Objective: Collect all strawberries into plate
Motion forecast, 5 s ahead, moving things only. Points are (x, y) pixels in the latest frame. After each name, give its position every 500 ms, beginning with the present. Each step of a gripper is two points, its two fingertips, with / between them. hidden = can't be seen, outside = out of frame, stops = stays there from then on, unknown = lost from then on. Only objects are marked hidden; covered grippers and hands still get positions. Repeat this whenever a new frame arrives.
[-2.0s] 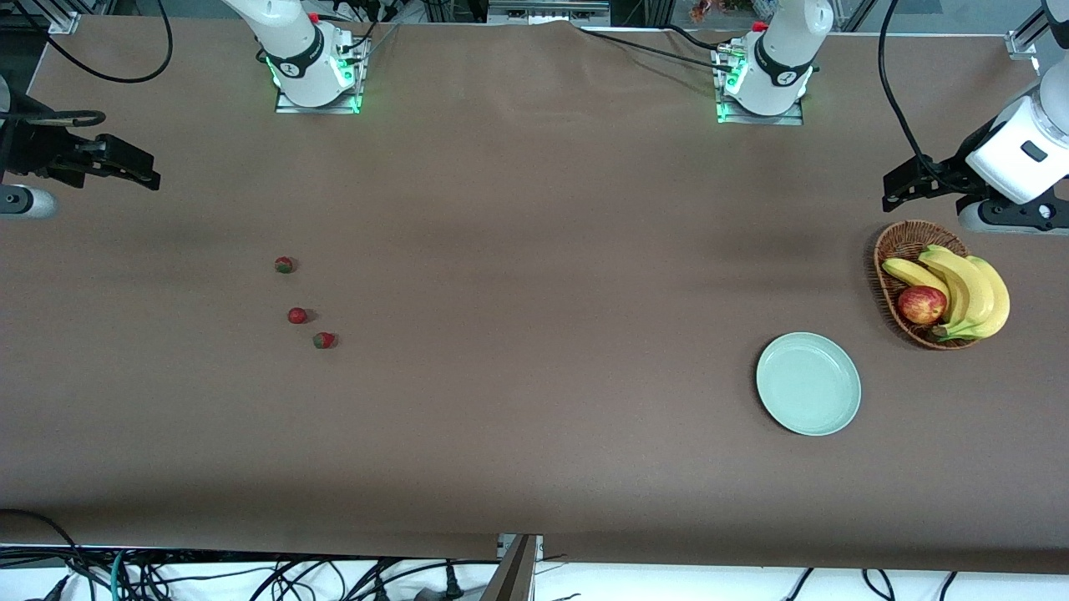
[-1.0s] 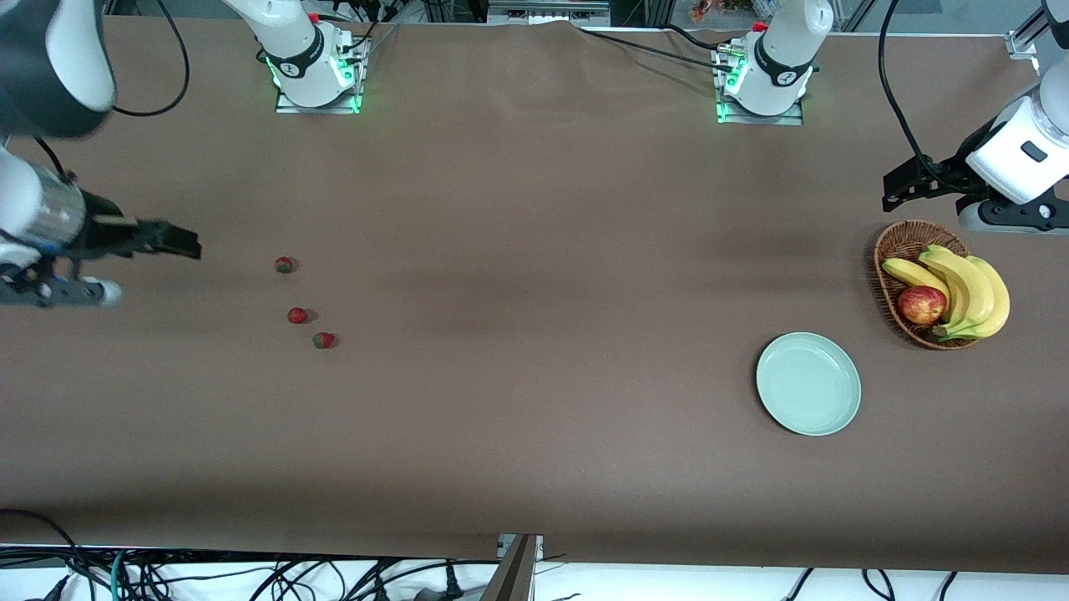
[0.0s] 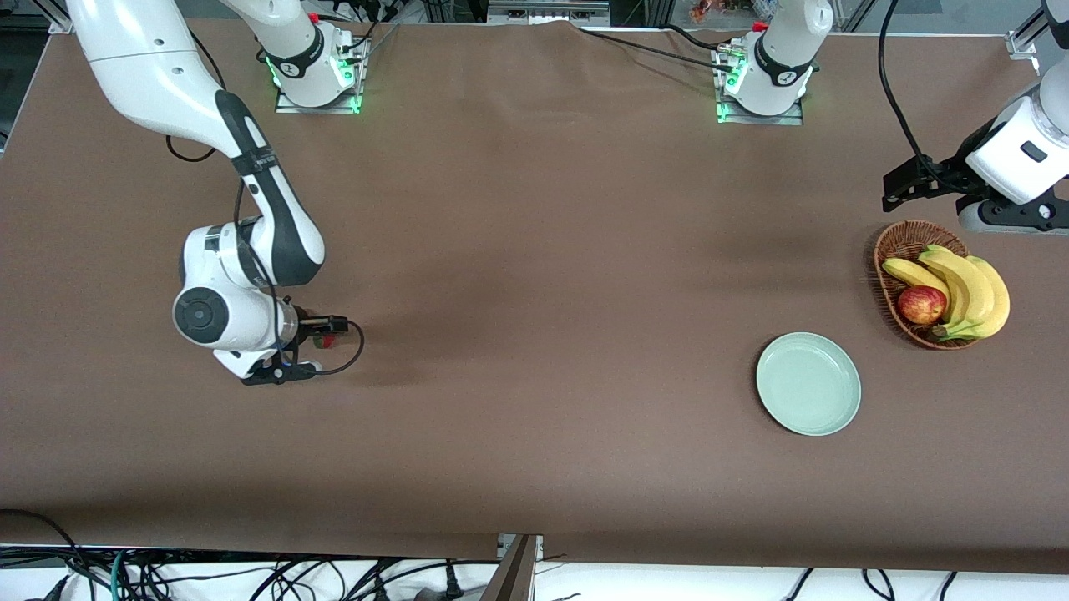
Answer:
red strawberry: (324, 341) (324, 341) (324, 341) hidden hidden hidden hidden (639, 286) stops
robot's right gripper: (293, 333)/(337, 329) (300, 334)/(343, 325) (304, 339)/(343, 330) (313, 337)/(327, 334) (347, 349)/(360, 345) (510, 322)/(523, 323) (608, 290)/(621, 291) (610, 284)/(641, 286) (495, 336)/(544, 338) (407, 344)/(456, 344) (329, 348)/(378, 346)

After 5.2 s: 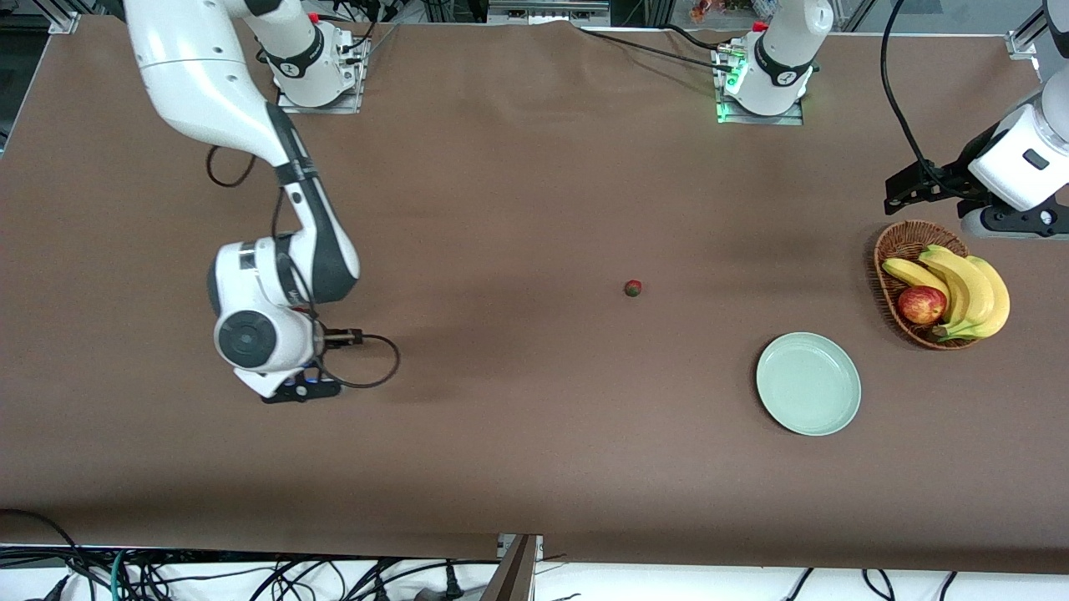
robot's left gripper: (889, 208)/(956, 210) (889, 208)/(956, 210) (888, 207)/(955, 209) (888, 206)/(955, 209) (888, 206)/(955, 209) (888, 206)/(955, 209) (888, 206)/(955, 209) (888, 206)/(955, 208) (888, 206)/(955, 208) (887, 205)/(954, 208) (790, 239)/(847, 251)
robot's right gripper: (298, 343)/(346, 339) (267, 323)/(311, 317) (275, 320)/(305, 316) (282, 320)/(299, 318) (335, 336)/(352, 335) (506, 325)/(522, 328) (604, 315)/(621, 316) (532, 340)/(577, 348) (394, 337)/(443, 339) (282, 299)/(330, 295) (257, 278)/(301, 271)

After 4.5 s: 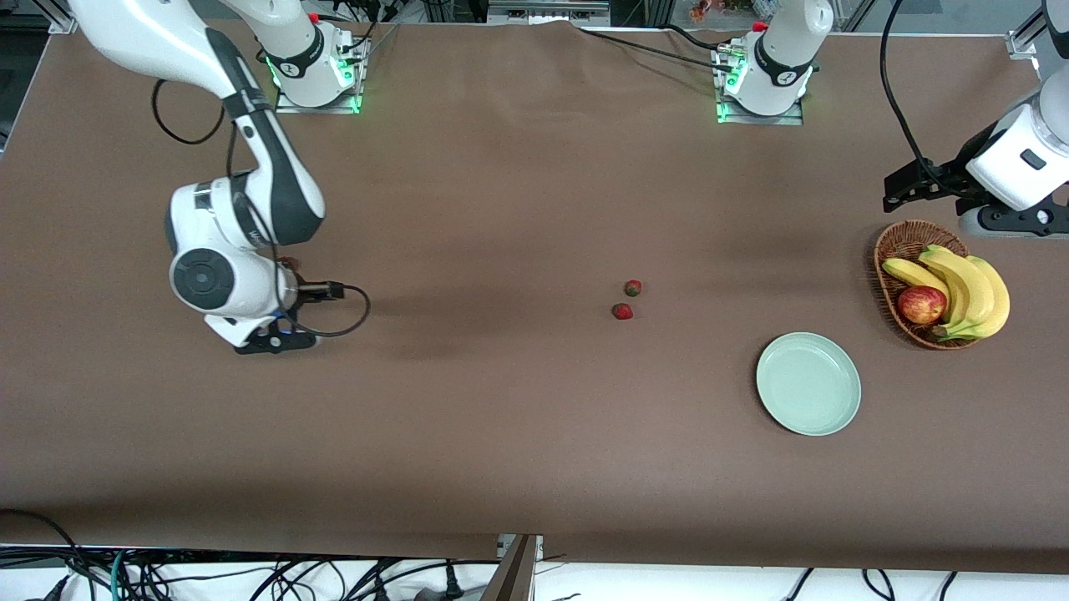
red strawberry: (633, 289) (633, 289) (633, 289) hidden hidden hidden hidden (774, 371) (785, 401) stops
red strawberry with green top: (284, 265) hidden hidden hidden hidden hidden hidden hidden (615, 364) stops
robot's left gripper: (887, 205)/(954, 208) (796, 236)/(854, 246) (650, 288)/(694, 302) (616, 281)/(654, 297) (631, 289)/(644, 295) (694, 298)/(709, 305) (800, 346)/(812, 356) (786, 351)/(813, 377) (741, 333)/(778, 364) (612, 305)/(655, 322) (606, 306)/(646, 321)
robot's right gripper: (285, 300)/(333, 296) (258, 279)/(301, 272) (259, 270)/(300, 263) (269, 269)/(284, 265) (269, 274)/(283, 271) (351, 316)/(366, 314) (528, 325)/(542, 328) (584, 327)/(610, 333) (443, 340)/(494, 346) (253, 301)/(313, 296) (125, 223)/(195, 218)

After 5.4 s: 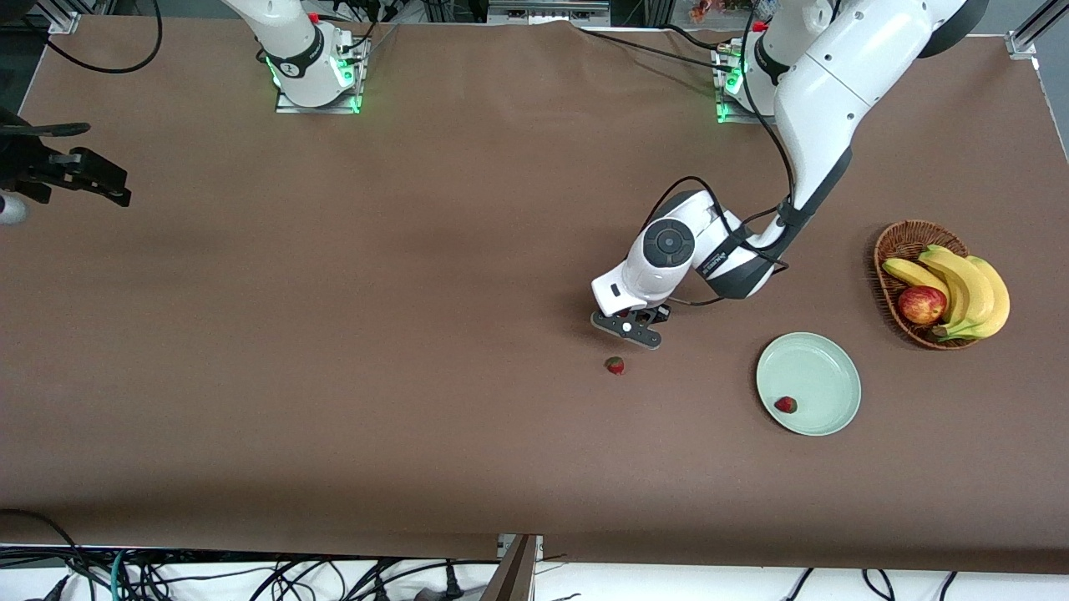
red strawberry with green top: (615, 364) (615, 364) (615, 364) (615, 364) (615, 364) hidden hidden hidden hidden hidden (785, 387)
robot's left gripper: (616, 309)/(635, 317) (668, 328)/(686, 336) (779, 346)/(795, 359) (787, 346)/(816, 371) (710, 327)/(749, 353) (608, 329)/(649, 354) (594, 349)/(627, 374) (610, 365)/(623, 375) (700, 365)/(714, 376) (806, 366)/(819, 381) (802, 346)/(840, 382)
robot's right gripper: (54, 198)/(127, 201) (63, 194)/(134, 196) (74, 191)/(143, 194) (82, 191)/(149, 195) stops

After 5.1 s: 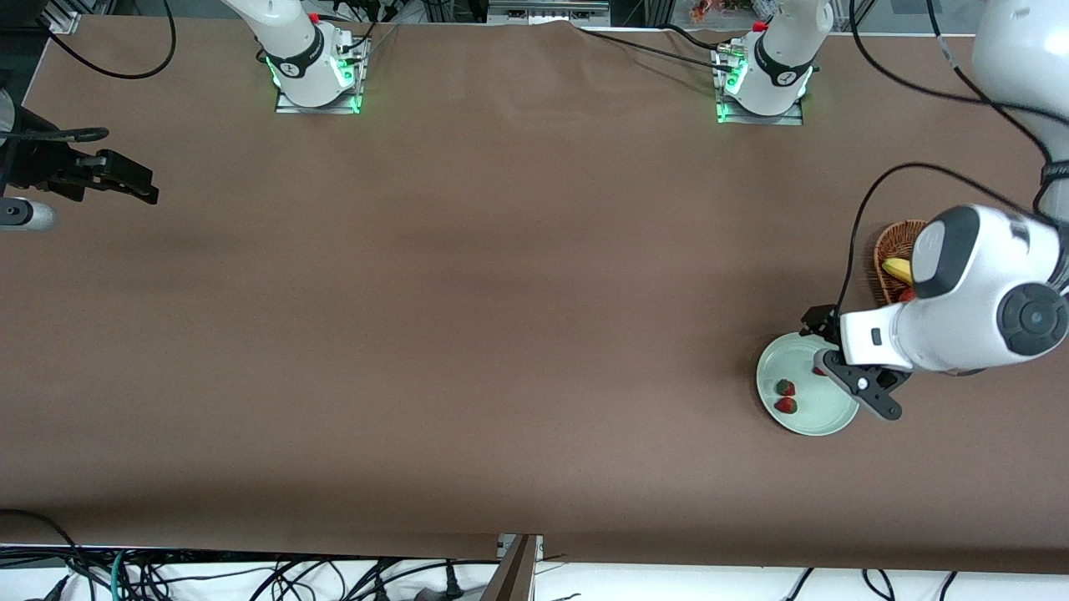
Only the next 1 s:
robot's left gripper: (805, 332)/(846, 368) (821, 271)/(883, 297) (875, 211)/(942, 223)

